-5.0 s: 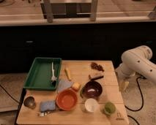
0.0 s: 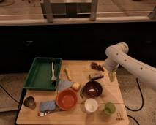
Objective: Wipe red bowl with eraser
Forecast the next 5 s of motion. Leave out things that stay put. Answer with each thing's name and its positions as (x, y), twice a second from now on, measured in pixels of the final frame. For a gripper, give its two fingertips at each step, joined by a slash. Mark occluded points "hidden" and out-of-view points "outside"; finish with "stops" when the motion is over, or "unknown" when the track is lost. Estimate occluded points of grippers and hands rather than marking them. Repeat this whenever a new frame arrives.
robot's right gripper: (111, 82)/(102, 69) (110, 81)/(101, 69) (109, 81)/(99, 70) (108, 81)/(98, 70) (108, 81)/(98, 71) (108, 82)/(98, 71) (108, 83)/(98, 72) (108, 84)/(98, 73) (108, 84)/(98, 73) (107, 84)/(97, 74) (103, 84)/(94, 74)

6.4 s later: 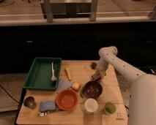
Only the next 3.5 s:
eraser with black felt: (98, 76) (97, 77) (95, 78) (94, 79) (92, 79) (90, 80) (89, 81) (87, 82)
robot's right gripper: (98, 75)/(98, 75) (97, 72)/(97, 71) (97, 71)/(96, 71) (96, 72)/(95, 72) (95, 74)/(94, 74) (93, 76)/(93, 76) (91, 78)/(91, 77) (87, 80)/(86, 80)

